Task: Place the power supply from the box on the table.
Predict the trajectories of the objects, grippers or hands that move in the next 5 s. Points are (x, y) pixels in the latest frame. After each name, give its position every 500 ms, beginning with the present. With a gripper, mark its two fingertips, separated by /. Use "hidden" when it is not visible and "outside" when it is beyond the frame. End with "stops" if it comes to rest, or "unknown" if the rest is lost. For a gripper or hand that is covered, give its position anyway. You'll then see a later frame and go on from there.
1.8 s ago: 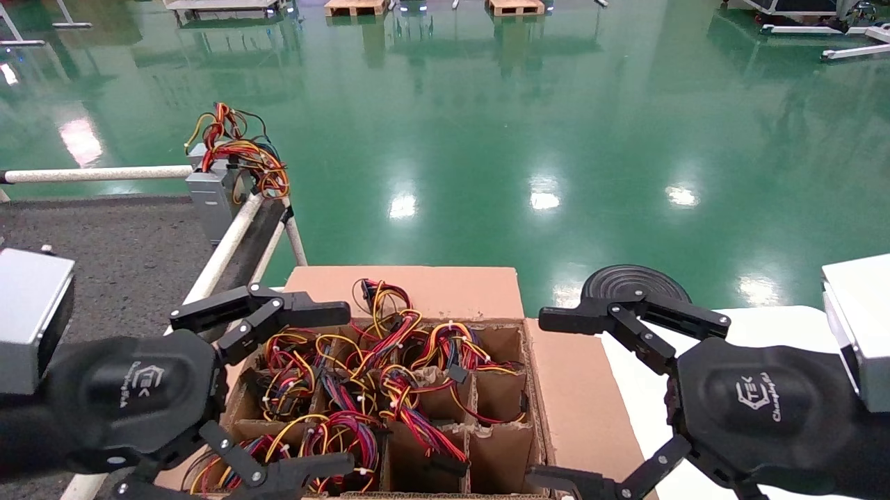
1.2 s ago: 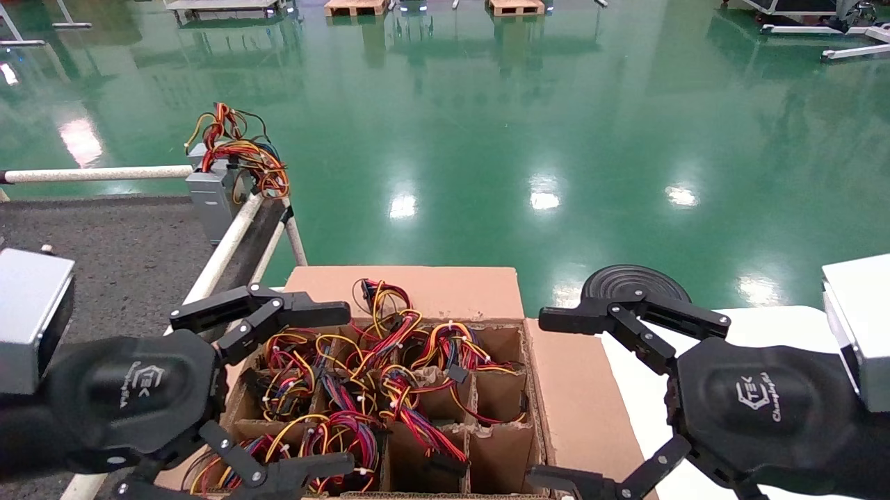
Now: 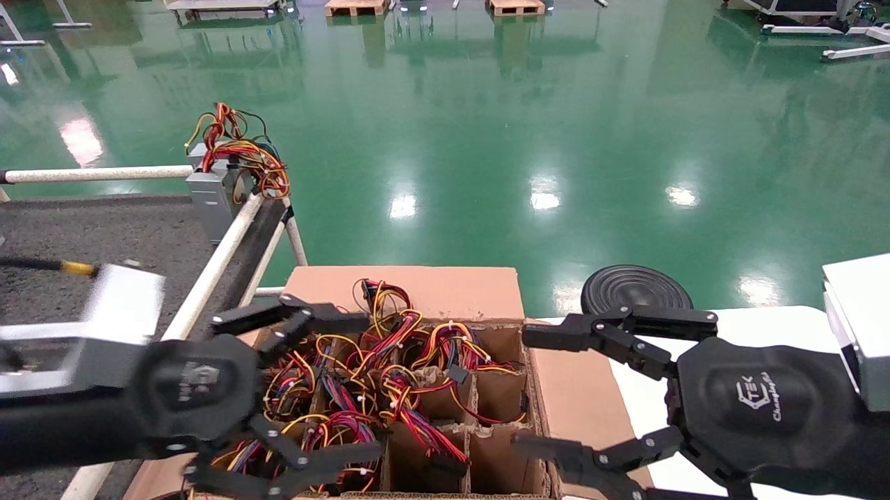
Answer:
grey power supply with coloured cables: (426, 414) (426, 414) (426, 414) (426, 414) (426, 414) (426, 414) (426, 414) (426, 414) (428, 407) (431, 387) (434, 366)
robot's left gripper: (377, 449)/(370, 344) (396, 464)/(399, 373) (383, 479)/(403, 397) (381, 480)/(407, 404) (389, 471)/(413, 397) (400, 467)/(422, 394) (408, 466)/(428, 393) (417, 458)/(433, 399) (425, 445)/(433, 414) (432, 404)/(435, 394) (460, 299)/(462, 293)
robot's right gripper: (634, 489)/(632, 368) (617, 455)/(618, 389) (612, 429)/(612, 409) stops

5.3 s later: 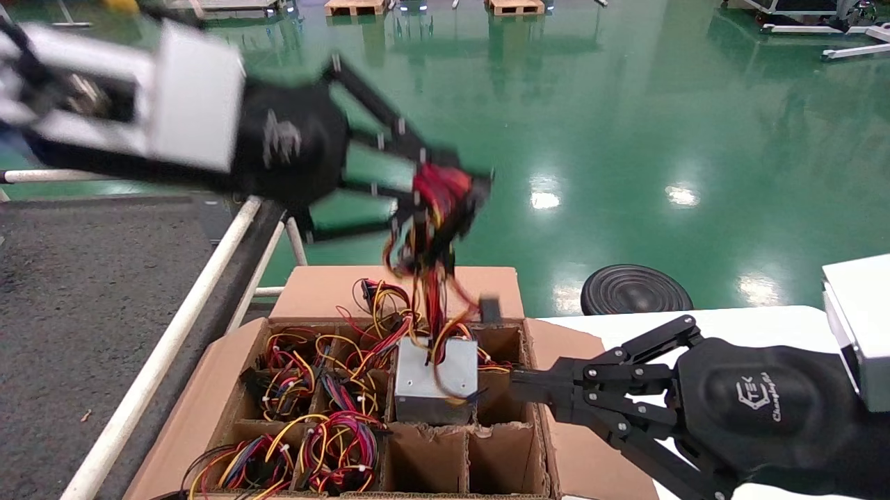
grey power supply with coloured cables: (435, 354) (371, 289) (307, 223) (202, 182) (123, 191) (114, 219) (128, 243) (136, 269) (132, 286) (128, 292) (127, 293)
robot's left gripper: (478, 202)/(480, 195) (414, 45)/(414, 38) outside outside outside (30, 0)/outside (56, 47)/(55, 43) (76, 78)/(75, 74) (91, 109)/(90, 105) (90, 125)/(89, 122) (100, 139)/(99, 135)

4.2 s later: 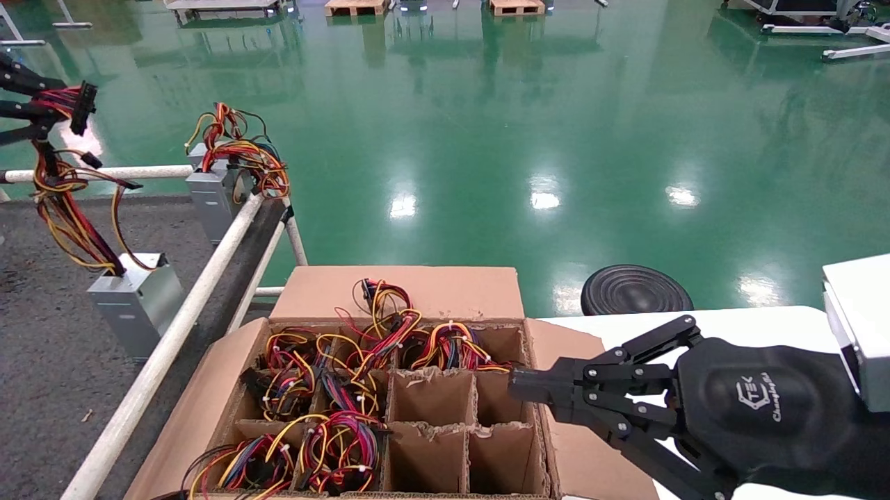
robot's left gripper: (92, 117)/(91, 113) (93, 131)/(91, 127) (106, 144)/(104, 138) (120, 161)/(113, 136) (128, 176)/(113, 124) (132, 183)/(112, 114) (133, 184)/(112, 113) (144, 192)/(124, 122) (160, 204)/(140, 136) (162, 216)/(144, 148) (145, 235)/(131, 165)
robot's right gripper: (611, 423)/(611, 416) (611, 423)/(611, 416) (611, 423)/(611, 416) (611, 423)/(611, 416) (611, 423)/(611, 416) (611, 423)/(611, 416) (611, 423)/(611, 415) (613, 439)/(614, 401) (624, 470)/(624, 379) (639, 496)/(636, 364) outside/(640, 361)

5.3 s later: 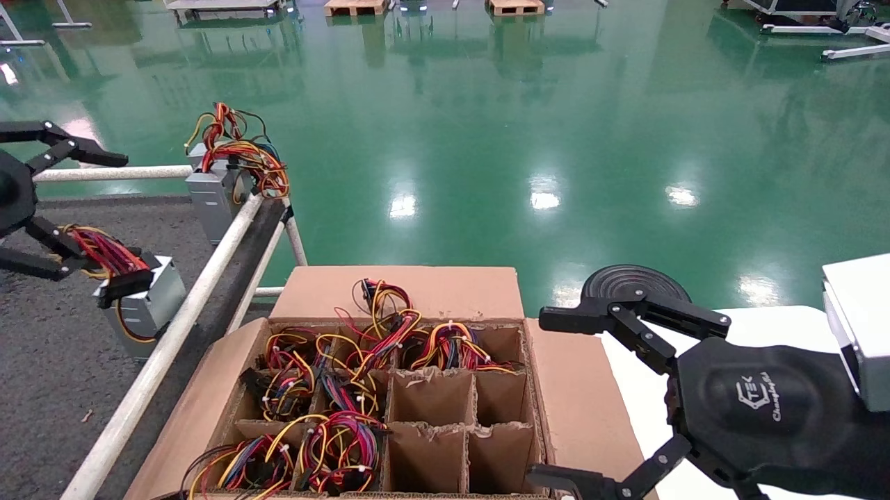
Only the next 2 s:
grey power supply with coloured cables: (138, 299) (135, 301) (129, 309) (116, 331) (100, 356)
robot's left gripper: (135, 249)/(124, 176) (119, 282)/(115, 207) (113, 302)/(115, 224) (112, 313)/(117, 232) (127, 305)/(130, 222)

